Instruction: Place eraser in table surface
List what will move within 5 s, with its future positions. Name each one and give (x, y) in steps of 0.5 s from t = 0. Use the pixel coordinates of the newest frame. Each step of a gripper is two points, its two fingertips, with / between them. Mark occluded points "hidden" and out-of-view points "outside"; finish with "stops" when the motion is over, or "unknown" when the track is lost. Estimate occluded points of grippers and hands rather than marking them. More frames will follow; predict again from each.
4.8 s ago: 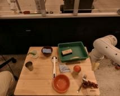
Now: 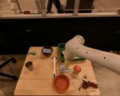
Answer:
robot's right gripper: (65, 68)/(64, 55) (62, 66)/(61, 53) (61, 66)/(61, 53) (65, 62)/(64, 50) (68, 60)/(67, 48) (69, 58)/(68, 47) (70, 57)/(69, 46) (70, 55)/(70, 44) (71, 54)/(70, 43) (72, 53)/(73, 42) (73, 53)/(74, 43)

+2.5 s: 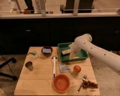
robot's right gripper: (69, 58)/(68, 47) (70, 57)/(69, 46) (70, 55)/(70, 44) (71, 54)/(70, 43) (72, 53)/(73, 42) (73, 53)/(74, 43) (72, 53)/(72, 43) (72, 54)/(72, 44) (72, 54)/(72, 45) (71, 54)/(72, 45) (71, 54)/(71, 45)

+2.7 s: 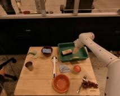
robot's right gripper: (73, 53)/(73, 43) (72, 53)/(72, 43) (71, 53)/(72, 44) (71, 54)/(72, 45) (71, 54)/(72, 45) (71, 54)/(71, 45) (71, 54)/(71, 46) (70, 55)/(70, 46) (70, 55)/(70, 46) (70, 54)/(70, 48) (70, 51)/(70, 50)

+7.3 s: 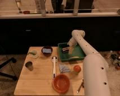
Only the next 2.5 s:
robot's right gripper: (69, 54)/(67, 45) (68, 54)/(65, 46) (67, 54)/(64, 47) (67, 54)/(64, 47) (67, 54)/(65, 47) (68, 54)/(67, 47)

